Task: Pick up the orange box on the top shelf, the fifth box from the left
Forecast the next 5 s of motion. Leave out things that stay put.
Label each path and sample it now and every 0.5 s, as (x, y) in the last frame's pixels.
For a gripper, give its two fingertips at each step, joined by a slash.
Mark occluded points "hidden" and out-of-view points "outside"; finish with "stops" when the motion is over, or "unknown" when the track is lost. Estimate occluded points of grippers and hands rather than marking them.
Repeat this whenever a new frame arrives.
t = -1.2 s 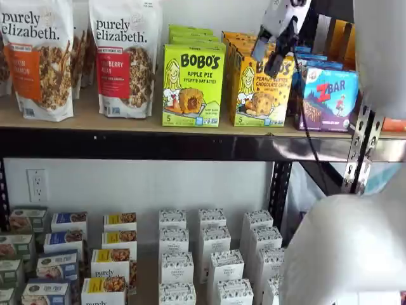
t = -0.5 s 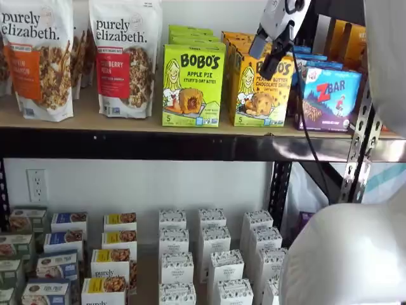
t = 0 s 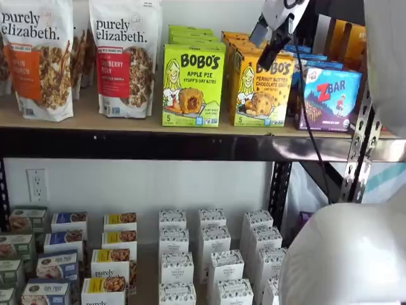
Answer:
robot gripper: (255, 43)/(263, 67) (260, 42)/(269, 65) (266, 41)/(275, 64) (267, 46)/(278, 66) (268, 50)/(280, 69) (269, 54)/(281, 74) (270, 58)/(282, 79) (270, 63)/(281, 84) (271, 67)/(280, 86) (274, 77)/(278, 86) (275, 80)/(278, 86)

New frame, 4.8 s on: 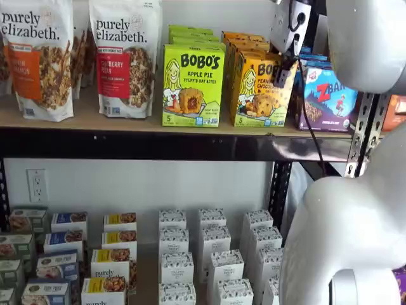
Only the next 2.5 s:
orange Bobo's peanut butter chocolate chip box: (263, 90) (263, 90) (264, 90) (265, 87) (267, 83) (270, 79)
robot gripper: (275, 79)/(278, 86) (275, 80)/(278, 86) (274, 81)/(277, 85) (276, 77)/(279, 81) (279, 72)/(281, 76) (282, 69)/(284, 72)

